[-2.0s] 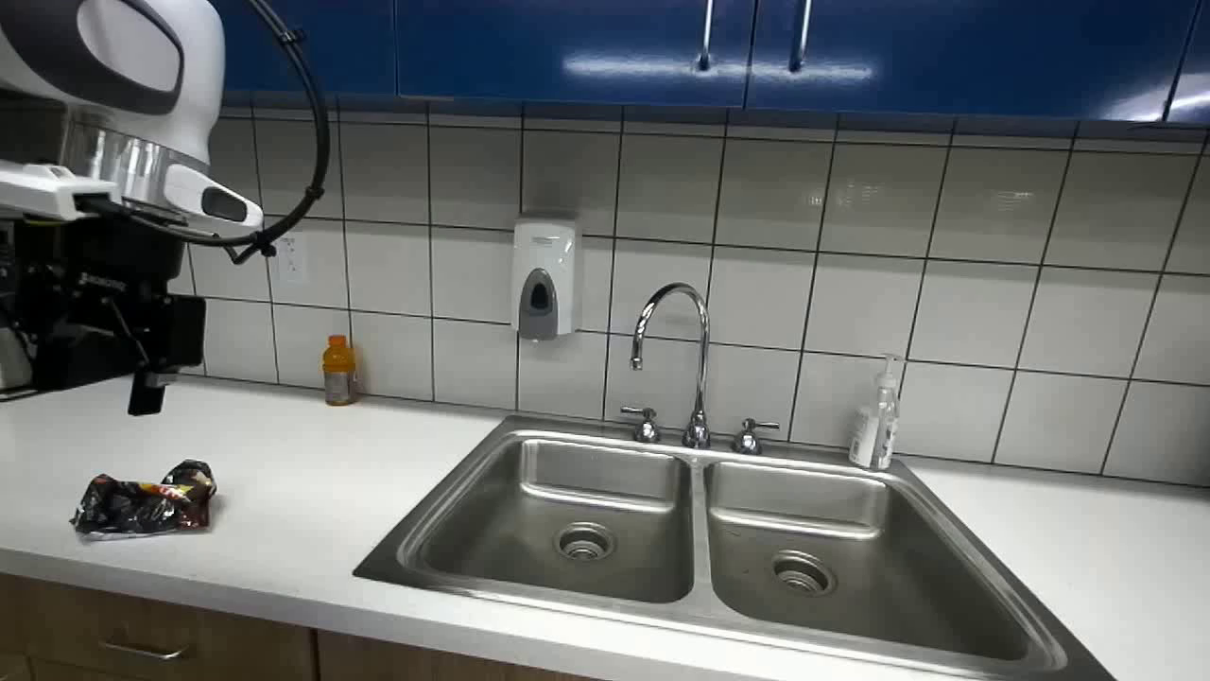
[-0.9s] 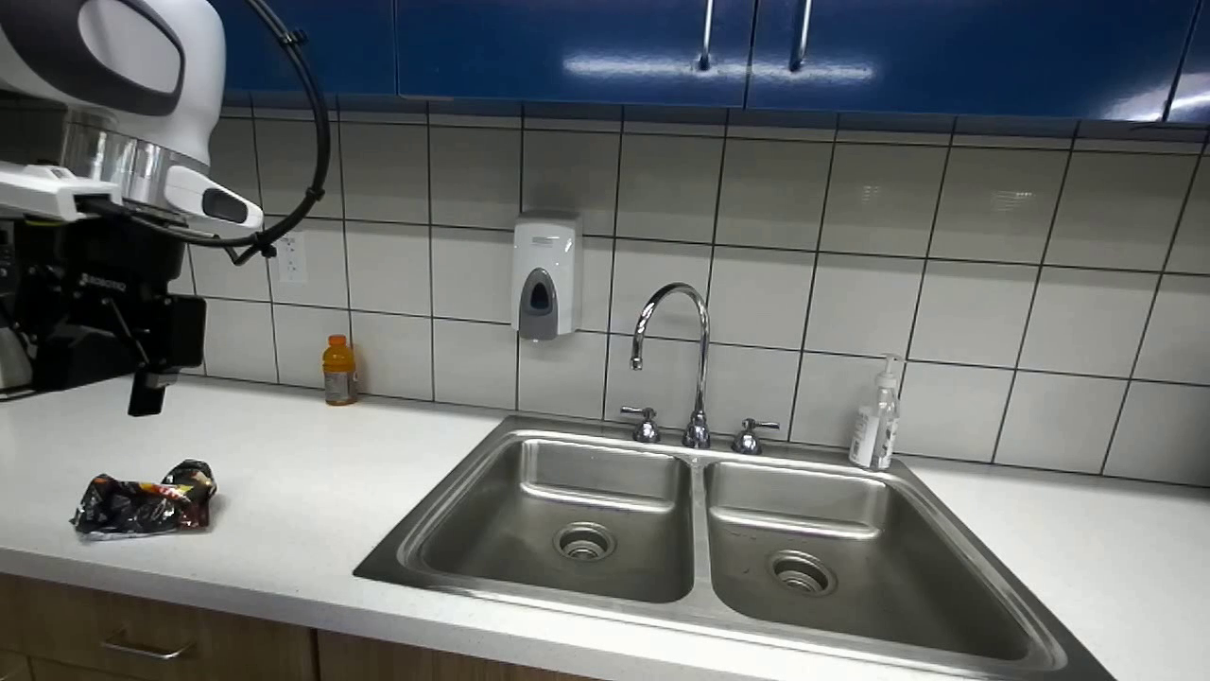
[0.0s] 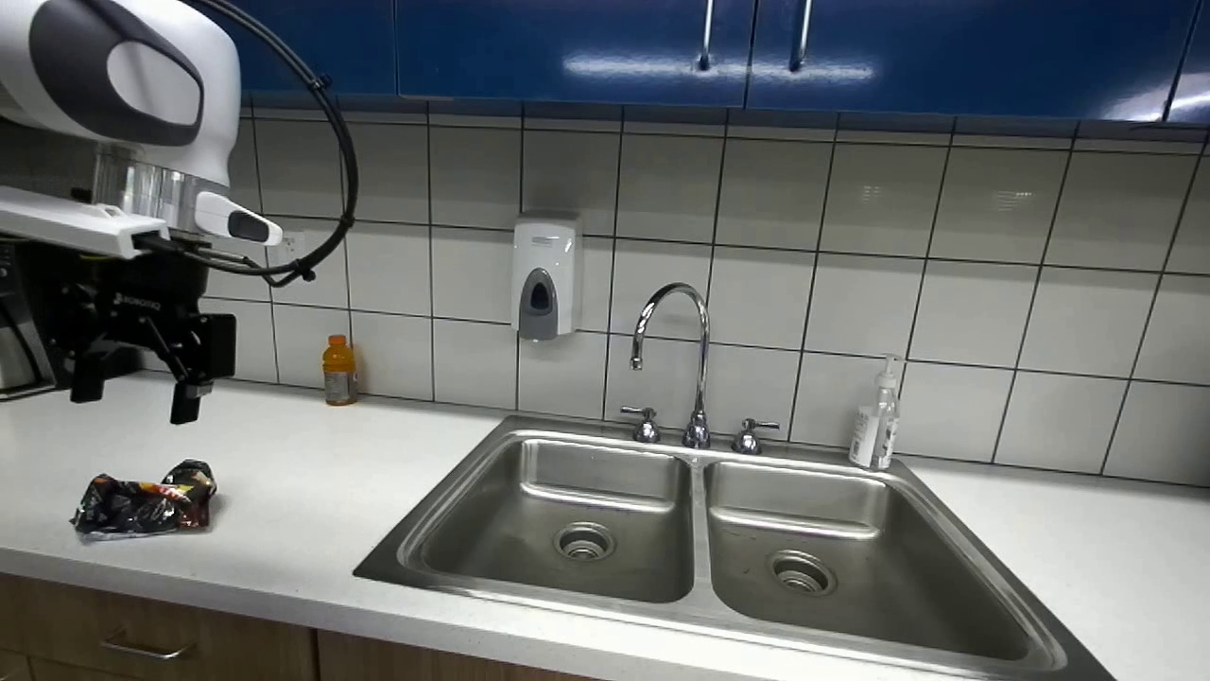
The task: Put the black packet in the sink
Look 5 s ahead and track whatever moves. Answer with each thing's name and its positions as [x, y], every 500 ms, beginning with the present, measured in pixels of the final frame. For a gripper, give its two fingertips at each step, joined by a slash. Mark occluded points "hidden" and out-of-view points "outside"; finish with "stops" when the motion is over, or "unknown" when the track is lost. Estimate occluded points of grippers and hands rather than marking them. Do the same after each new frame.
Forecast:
gripper: [186, 420]/[91, 402] [222, 428]/[132, 413] [236, 428]/[155, 415] [214, 436]/[139, 423] [204, 451]/[142, 435] [183, 465]/[136, 445] [148, 475]/[112, 452] [145, 483]/[119, 457] [145, 507]/[124, 478] [153, 514]/[134, 485] [154, 508]/[135, 479]

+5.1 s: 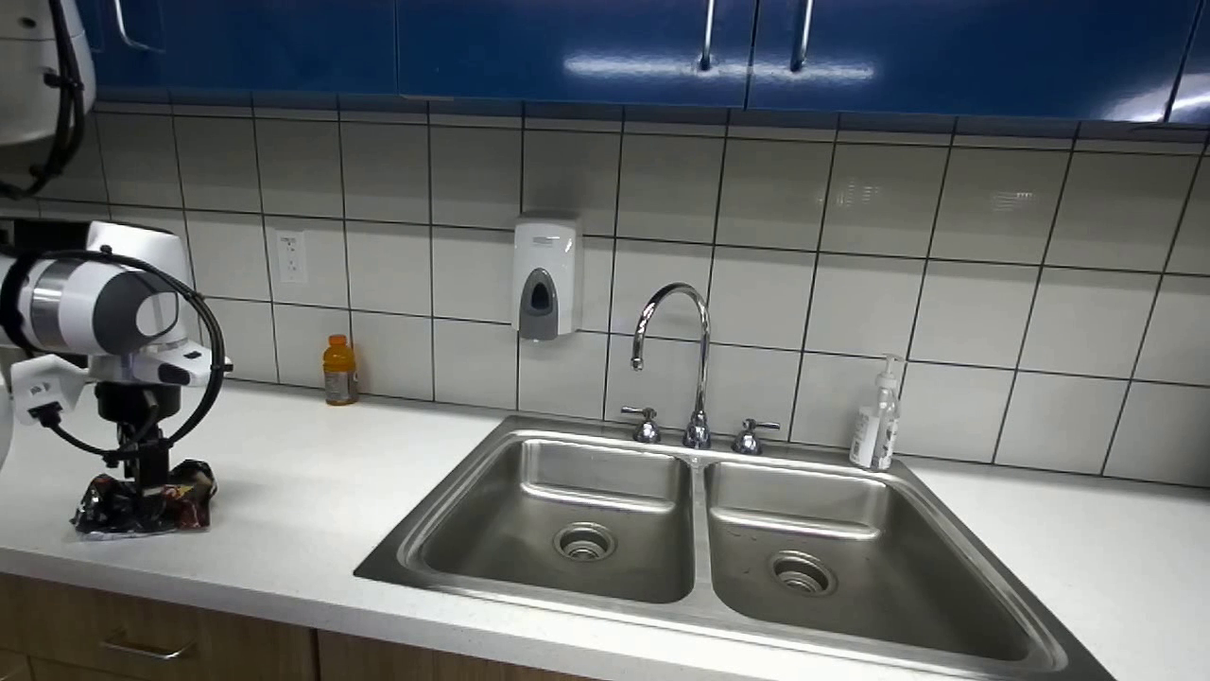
black snack packet: [146, 501] [146, 501] [146, 501] [147, 501] [144, 498] [183, 480] [258, 468] [334, 464] [411, 473] [470, 486] [515, 503]
gripper: [153, 508]/[133, 478] [149, 505]/[130, 476] [149, 506]/[131, 478] [143, 503]/[137, 493] [142, 493]/[142, 493] [183, 475]/[183, 475] [259, 466]/[259, 466] [333, 460]/[332, 460] [418, 468]/[418, 468] [467, 481]/[467, 481] [514, 498]/[514, 497]

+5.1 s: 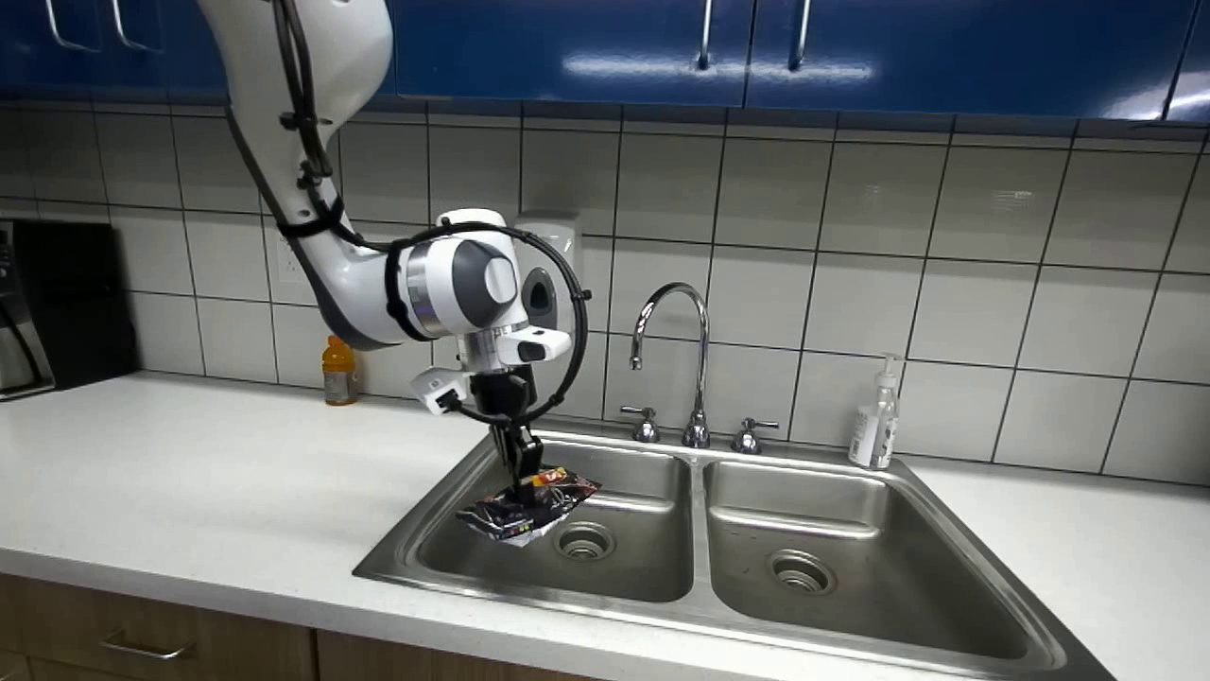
black snack packet: [527, 507] [556, 520] [565, 545] [572, 564] [576, 574] stops
gripper: [526, 501]/[526, 501] [556, 515]/[555, 515] [563, 543]/[563, 543] [568, 563]/[568, 563] [569, 578]/[568, 577] [572, 586]/[568, 582] [584, 579]/[559, 560] [574, 512]/[539, 489] [500, 494]/[465, 467] [407, 507]/[369, 476] [347, 520]/[299, 487]

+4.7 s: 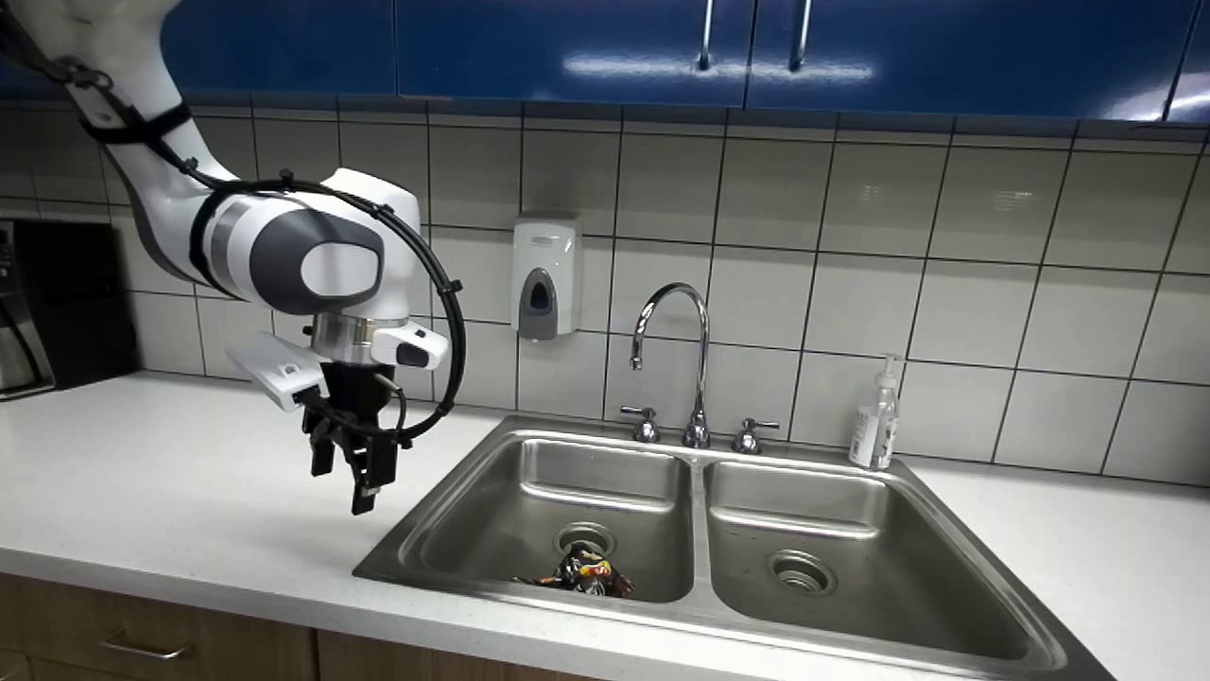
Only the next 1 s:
gripper: [366, 510]/[324, 477] [344, 521]/[295, 488] [344, 521]/[294, 488]

